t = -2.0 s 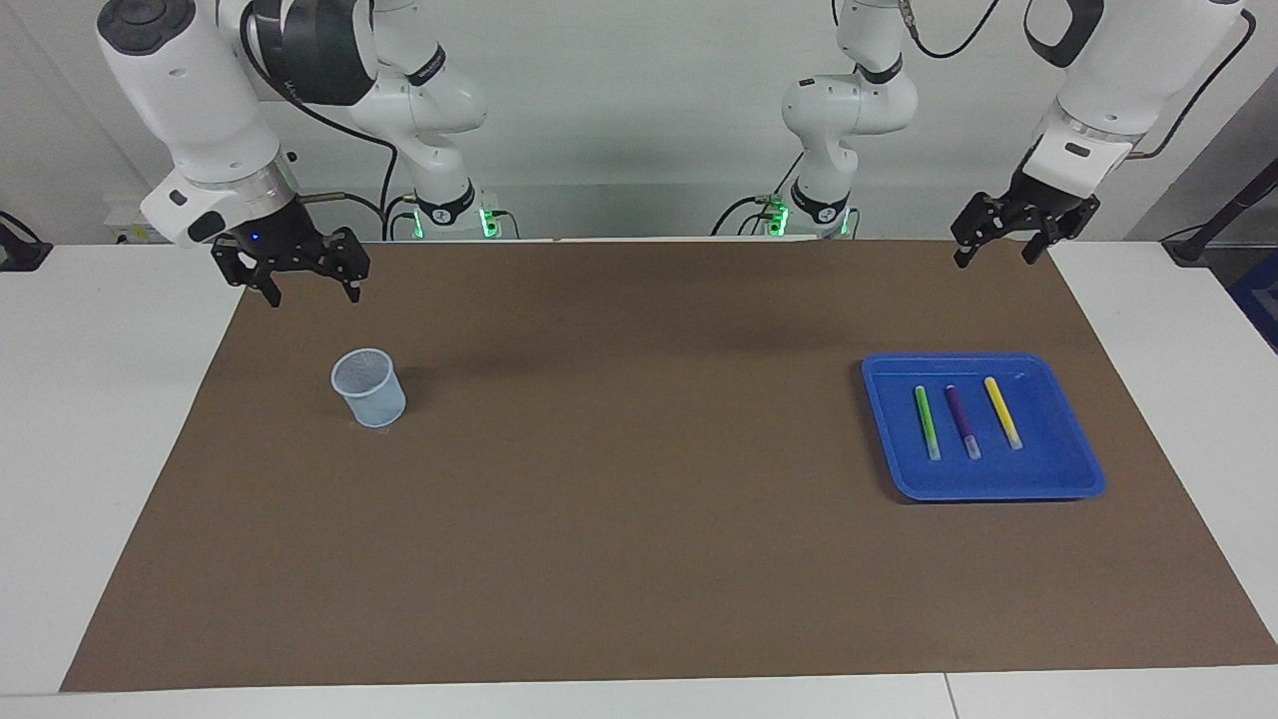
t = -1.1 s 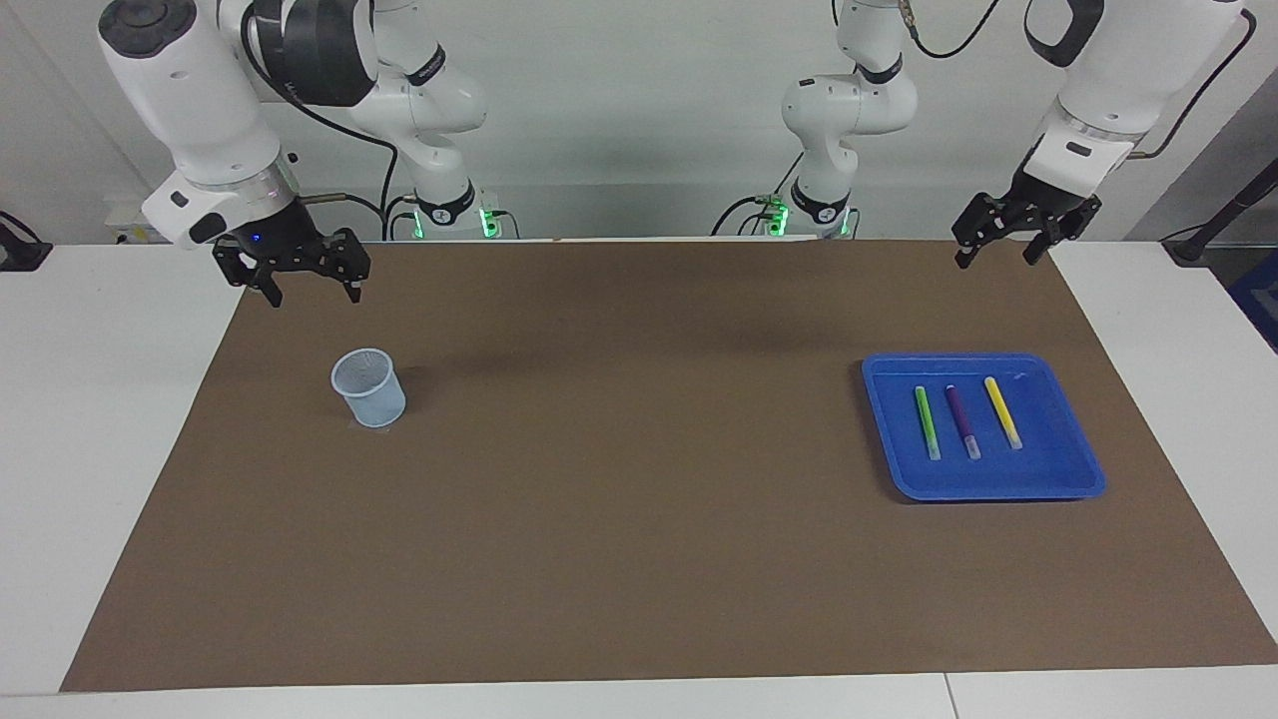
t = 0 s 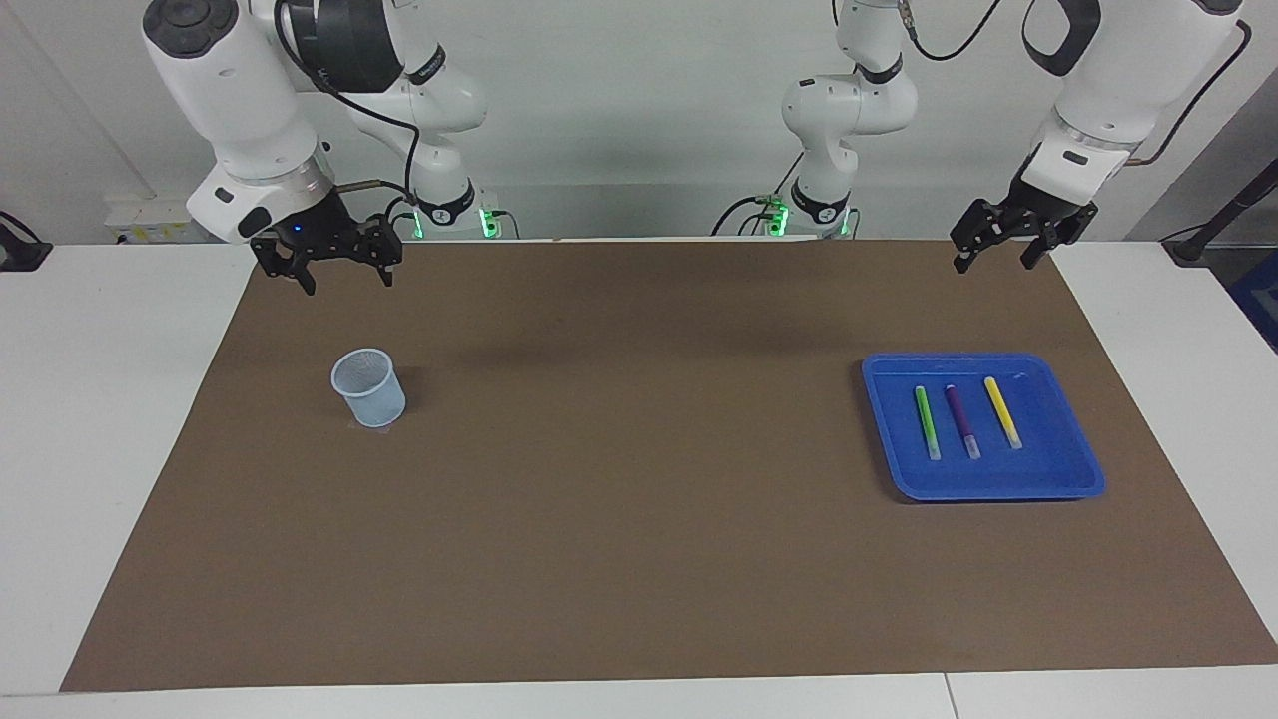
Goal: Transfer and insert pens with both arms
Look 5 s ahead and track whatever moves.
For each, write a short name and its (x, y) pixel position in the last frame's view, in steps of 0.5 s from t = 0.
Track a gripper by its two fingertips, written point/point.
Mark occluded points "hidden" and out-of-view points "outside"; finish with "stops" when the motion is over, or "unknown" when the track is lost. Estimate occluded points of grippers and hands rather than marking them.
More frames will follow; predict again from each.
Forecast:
green pen: (927, 421) (927, 421) (927, 421) (927, 421) (927, 421) (927, 421) (927, 421) (927, 418) (927, 415) (925, 408) (901, 384)
robot's left gripper: (963, 267)/(1026, 262) (949, 298)/(1009, 293) (936, 329)/(992, 324) (931, 370)/(985, 366) (921, 409)/(972, 404) (910, 427)/(961, 423) (907, 433)/(954, 430) (916, 438)/(936, 437) (920, 439)/(930, 439) (932, 423)/(941, 423) (908, 398)/(916, 396)
robot's right gripper: (314, 290)/(385, 282) (354, 290)/(423, 276) (404, 305)/(467, 290) (442, 310)/(500, 298) (453, 300)/(511, 289) (454, 299)/(511, 287) (472, 288)/(526, 283) (479, 287)/(533, 281) (491, 287)/(546, 280) stops

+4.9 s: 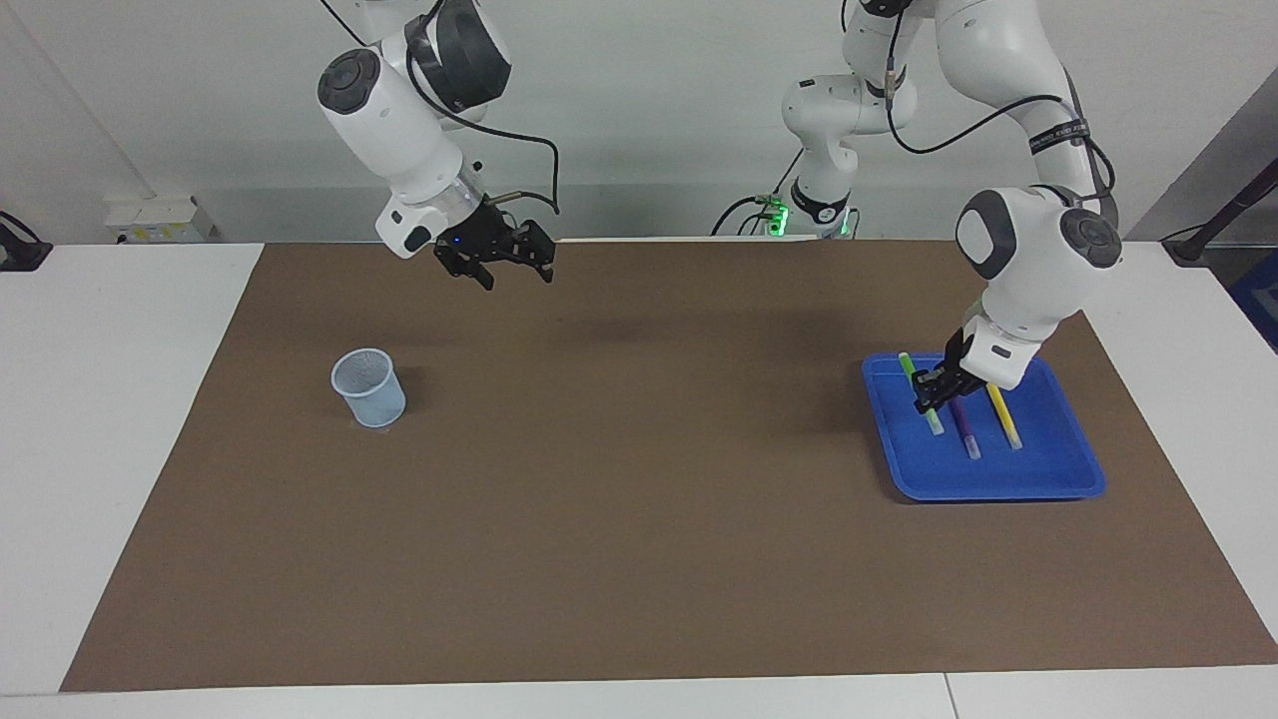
green pen: (921, 393) (853, 361) (801, 342) (775, 315) (754, 293) (747, 287) stops
robot's left gripper: (921, 408)/(930, 407) (861, 377)/(867, 372) (808, 359)/(810, 352) (784, 325)/(785, 317) (755, 308)/(756, 300) (755, 304)/(756, 296) stops
robot's right gripper: (493, 286)/(548, 279) (508, 286)/(560, 277) (575, 279)/(619, 271) (658, 281)/(696, 273) (699, 278)/(735, 269) (709, 280)/(743, 273) (711, 279)/(744, 272) (716, 276)/(748, 269) (720, 276)/(745, 271) stops

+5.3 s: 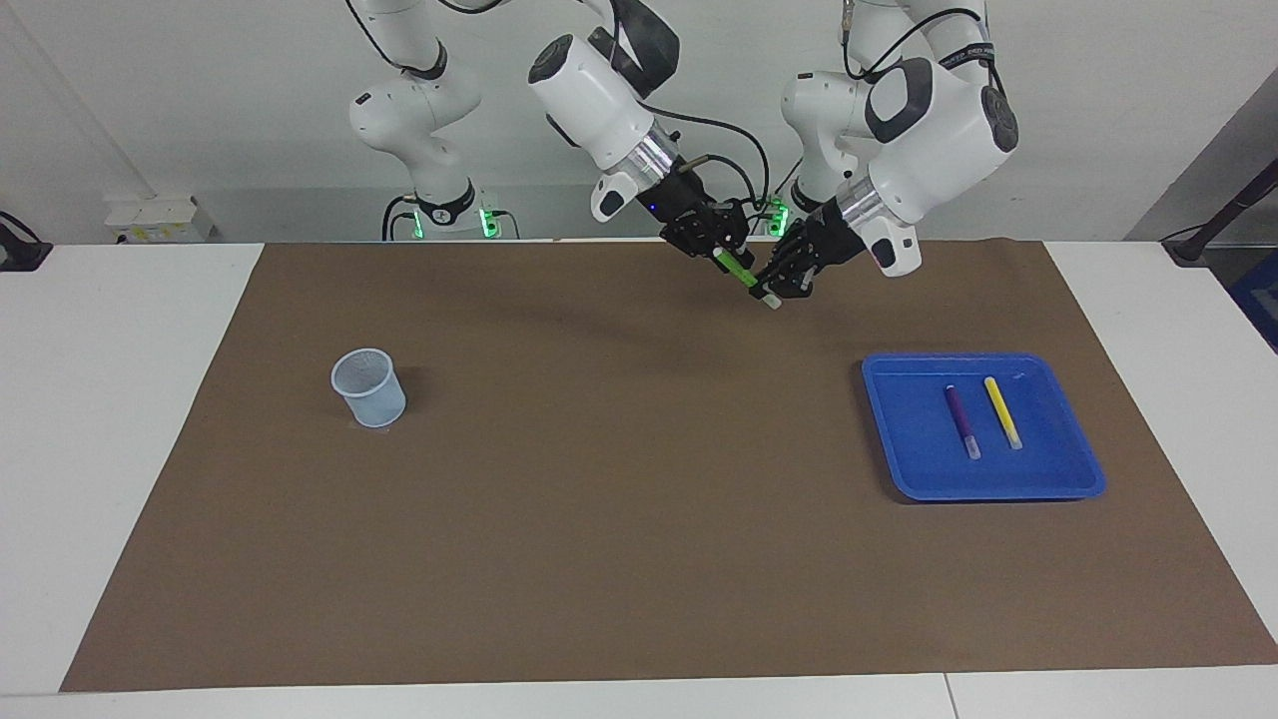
green pen: (747, 278) (747, 276) (738, 280) (686, 296) (566, 290) (444, 311) (372, 347) (363, 371) (363, 379) (373, 383) (373, 397)
robot's left gripper: (756, 295)/(756, 287) (756, 292)/(756, 284) (756, 292)/(757, 284) (757, 301)/(760, 269) (799, 314)/(809, 274) (878, 311)/(908, 287) (940, 292)/(992, 287) (978, 302)/(1036, 300) (985, 349)/(1041, 348) (969, 379)/(1023, 377) (947, 416)/(998, 415)
robot's right gripper: (731, 270)/(750, 265) (731, 271)/(748, 267) (735, 270)/(744, 269) (681, 299)/(691, 296) (559, 290)/(570, 287) (431, 316)/(441, 310) (362, 347)/(372, 340) (351, 360)/(361, 353) (354, 372)/(363, 366) (341, 377)/(372, 357) (341, 350)/(374, 330)

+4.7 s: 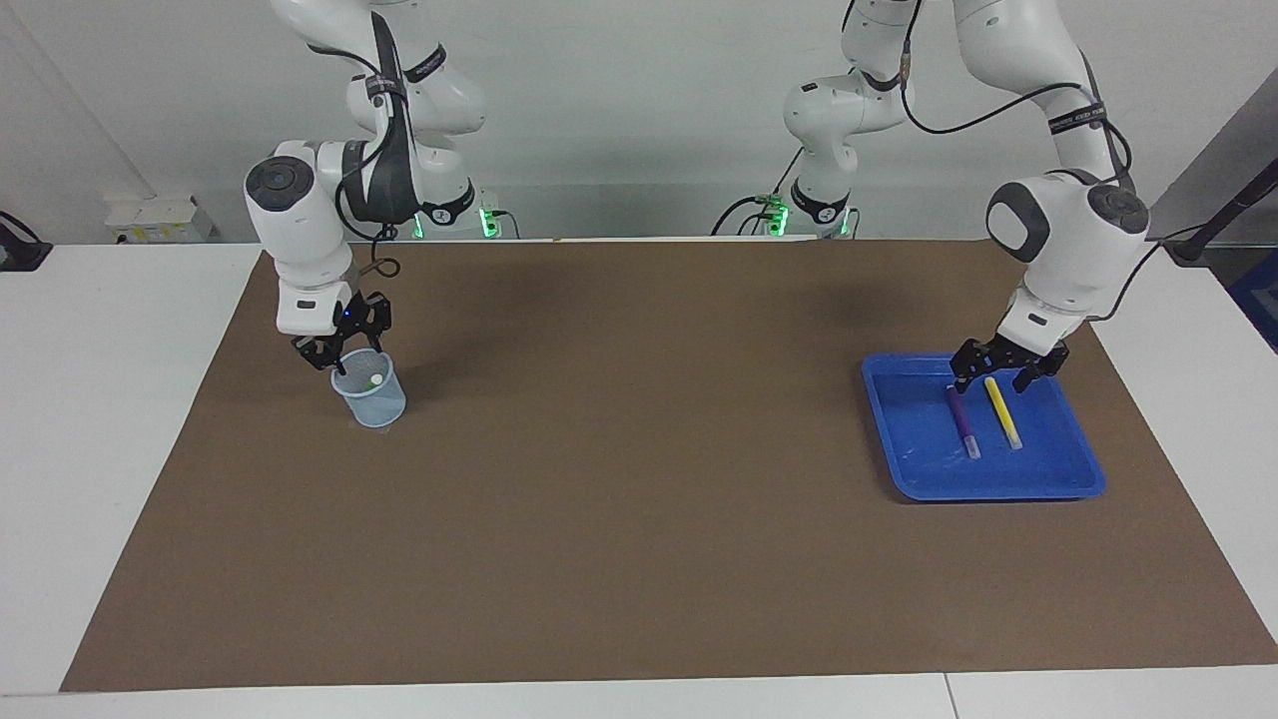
purple pen: (962, 421) (962, 421) (962, 421) (959, 421) (958, 419) (955, 404) (919, 374) (873, 343) (837, 316) (806, 293) (796, 286)
robot's left gripper: (963, 391)/(1017, 389) (943, 424)/(990, 424) (944, 429)/(986, 429) (956, 433)/(972, 433) (958, 434)/(967, 433) (959, 419)/(968, 418) (923, 388)/(929, 385) (875, 357)/(877, 350) (841, 333)/(840, 325) (813, 306)/(812, 298) (802, 300)/(801, 292)
robot's right gripper: (342, 373)/(375, 352) (353, 338)/(388, 318) (454, 318)/(488, 302) (516, 311)/(550, 300) (574, 308)/(610, 302) (606, 312)/(640, 309) (618, 313)/(652, 310) (643, 312)/(675, 309) (695, 309)/(726, 311) (735, 318)/(774, 322) (773, 282)/(817, 281)

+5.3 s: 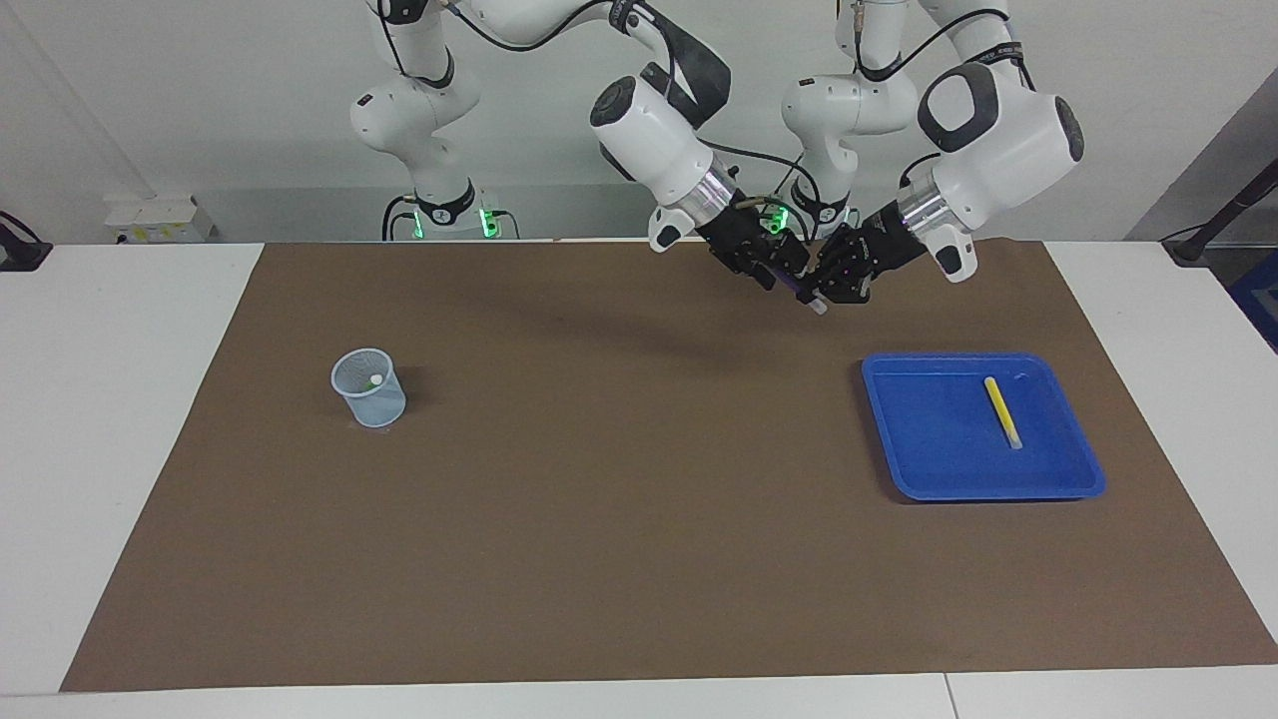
purple pen: (795, 284) (795, 283) (795, 282) (795, 282) (794, 281) (789, 280) (771, 289) (663, 285) (485, 298) (400, 327) (362, 356)
robot's left gripper: (803, 300)/(802, 292) (803, 298)/(802, 290) (804, 296)/(803, 288) (804, 296)/(803, 288) (803, 296)/(802, 288) (800, 296)/(799, 287) (809, 304)/(806, 271) (828, 303)/(845, 275) (856, 296)/(898, 289) (922, 295)/(979, 303) (954, 313)/(1012, 322)
robot's right gripper: (774, 286)/(810, 287) (777, 275)/(803, 274) (771, 282)/(796, 282) (773, 280)/(798, 280) (776, 280)/(796, 280) (783, 280)/(792, 280) (765, 290)/(774, 290) (660, 293)/(670, 292) (459, 316)/(470, 311) (391, 328)/(401, 321) (357, 357)/(367, 351)

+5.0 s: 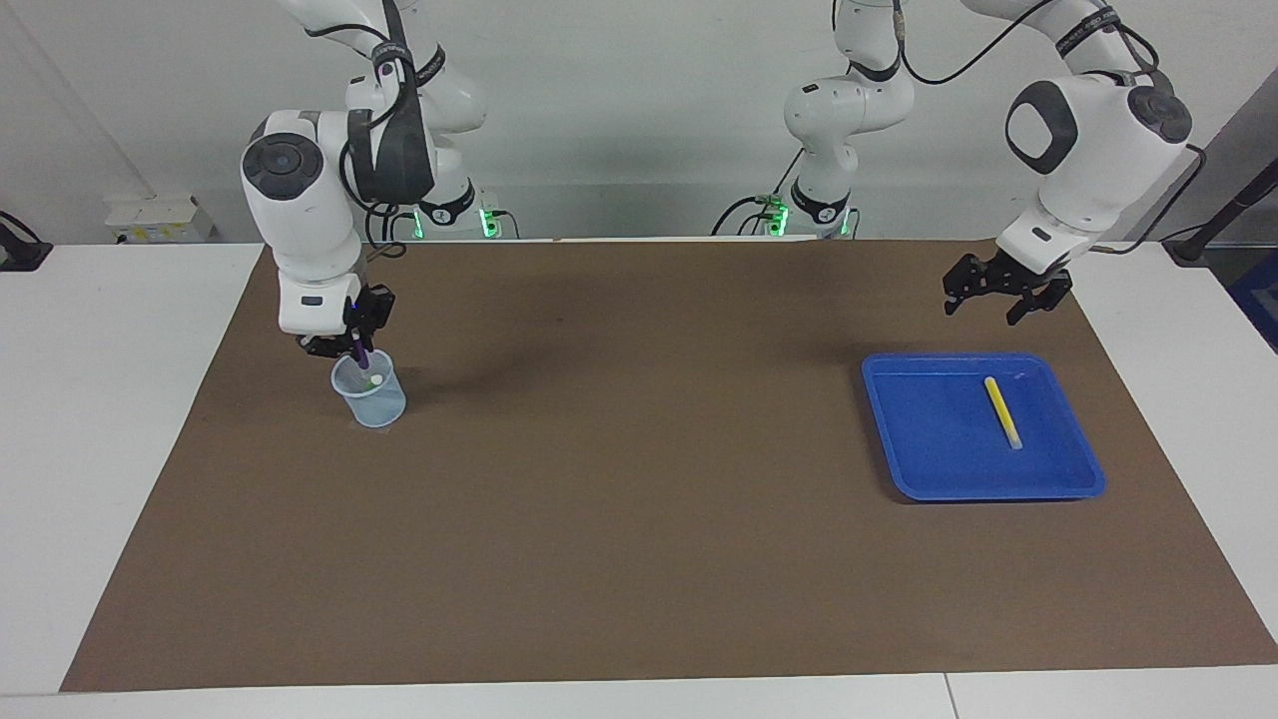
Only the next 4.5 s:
purple pen: (361, 355) (367, 363) (367, 375) (367, 383) stops
yellow pen: (1002, 413) (1002, 413) (1002, 413) (1002, 413) (1002, 413) (1005, 413) (1008, 412) (1002, 404) (991, 373) (960, 350)
robot's left gripper: (954, 313)/(1012, 321) (972, 353)/(1028, 360) (967, 389)/(1022, 397) (982, 404)/(1037, 413) (982, 415)/(1036, 424) (991, 422)/(1027, 427) (1005, 426)/(1019, 428) (998, 420)/(1011, 421) (985, 386)/(998, 386) (963, 367)/(971, 362)
robot's right gripper: (357, 357)/(367, 351) (361, 357)/(371, 351) (361, 369)/(371, 363) (359, 381)/(369, 375) (358, 382)/(369, 376) (351, 387)/(383, 368) (356, 358)/(388, 337) (429, 338)/(462, 318) (520, 324)/(558, 310) (583, 314)/(629, 304)

